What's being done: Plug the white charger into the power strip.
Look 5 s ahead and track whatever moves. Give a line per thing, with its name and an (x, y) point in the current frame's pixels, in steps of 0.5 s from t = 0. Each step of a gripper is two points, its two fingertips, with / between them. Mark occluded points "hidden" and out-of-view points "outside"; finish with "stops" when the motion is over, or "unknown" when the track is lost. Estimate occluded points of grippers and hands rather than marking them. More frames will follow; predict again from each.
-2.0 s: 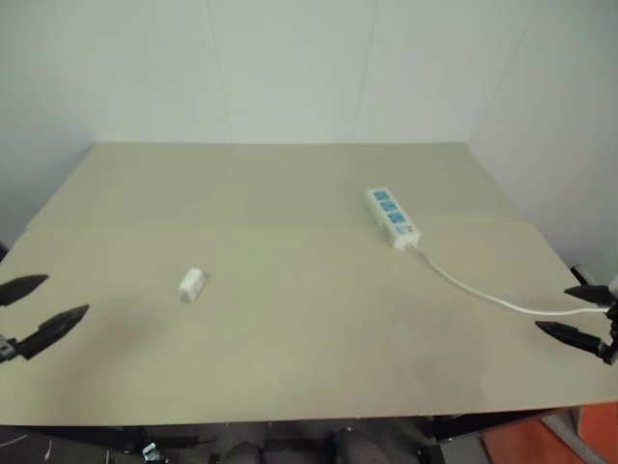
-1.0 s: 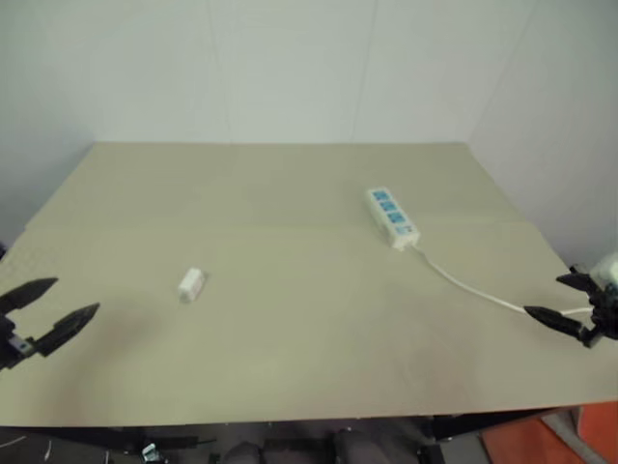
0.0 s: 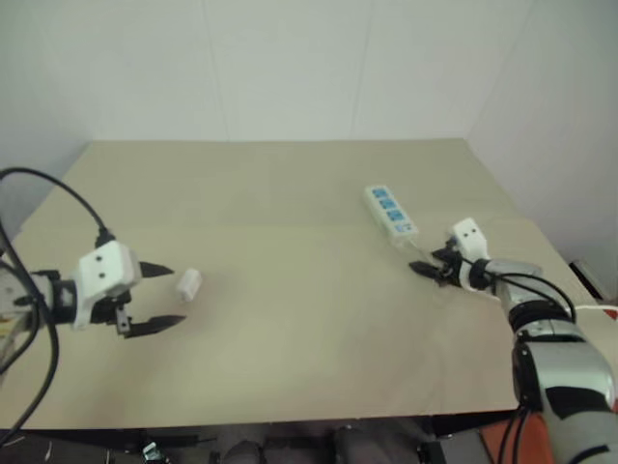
white power strip with blue sockets: (392, 218) (377, 234) (362, 250) (353, 259) (353, 258) (356, 257) (355, 258) (355, 258) (327, 297) (300, 316) (275, 326)
left gripper: (175, 272)/(186, 317) (182, 272)/(192, 317) (189, 272)/(198, 316) (193, 270)/(201, 314) (190, 269)/(199, 312) (187, 267)/(199, 309) (188, 262)/(200, 305) (188, 262)/(200, 305) (188, 193)/(219, 230) (184, 214)/(221, 235) (170, 246)/(210, 253)
right gripper: (431, 253)/(408, 264) (417, 267)/(399, 280) (404, 281)/(389, 296) (395, 278)/(376, 298) (385, 267)/(357, 283) (384, 267)/(354, 277) (384, 272)/(354, 281) (384, 271)/(354, 278) (370, 296)/(347, 323) (341, 301)/(330, 338) (315, 304)/(310, 343)

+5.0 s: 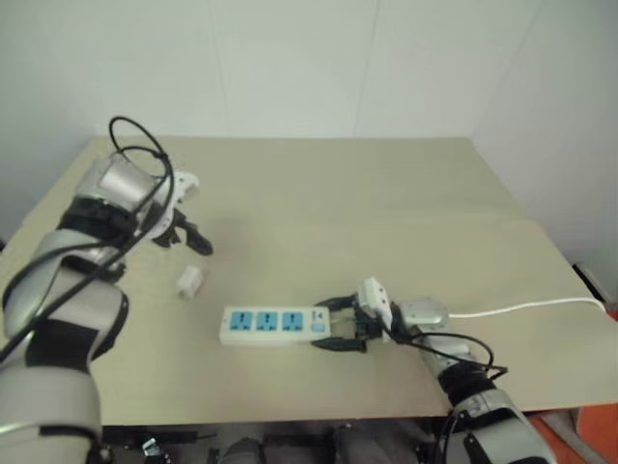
white power strip with blue sockets: (275, 326) (272, 313) stops
white charger: (191, 284) (191, 284) (191, 284) (190, 284) (195, 267) (232, 212) (252, 247) (277, 284) (289, 289) (294, 292) (293, 296)
left gripper: (170, 246)/(210, 253) (177, 262)/(218, 269) (173, 272)/(216, 278) (174, 280)/(211, 285) (191, 259)/(210, 264) (235, 195)/(247, 203) (259, 226)/(264, 237) (288, 267)/(290, 281) (301, 273)/(301, 286) (306, 276)/(306, 289) (304, 281)/(305, 295)
right gripper: (315, 304)/(310, 343) (312, 297)/(305, 333) stops

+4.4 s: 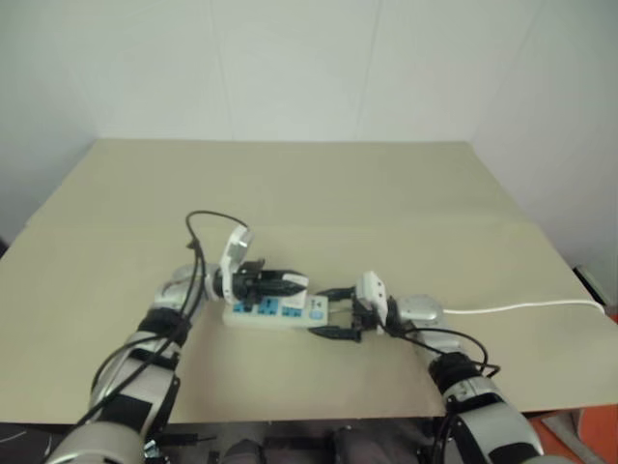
white charger: (295, 291) (293, 295) (292, 299) (291, 304) (291, 306) stops
left gripper: (306, 276)/(306, 288) (305, 280)/(305, 294) (303, 284)/(304, 299) (302, 290)/(303, 305) (301, 292)/(303, 307) (290, 283)/(292, 314) (289, 276)/(289, 309) (293, 280)/(291, 312) (298, 285)/(293, 316) (296, 291)/(296, 314) (295, 296)/(296, 314)

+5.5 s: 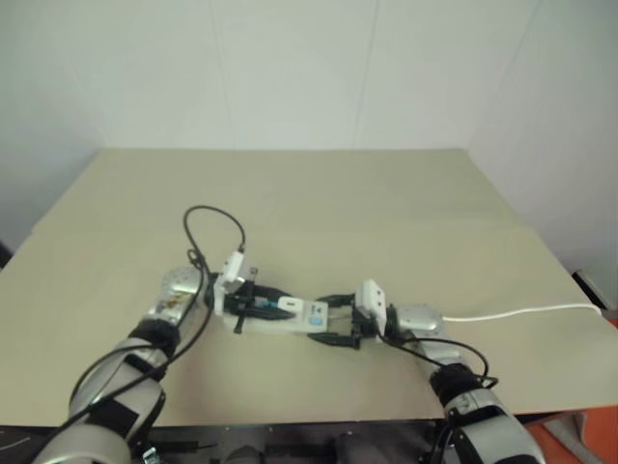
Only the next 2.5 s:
left gripper: (294, 298)/(296, 315) (290, 293)/(285, 329) (238, 259)/(237, 299) (165, 282)/(169, 328) (153, 289)/(161, 334) (160, 283)/(169, 326)
right gripper: (315, 300)/(306, 335) (315, 300)/(306, 335) (323, 301)/(315, 342) (409, 289)/(406, 336) (437, 297)/(434, 345) (438, 294)/(434, 341)

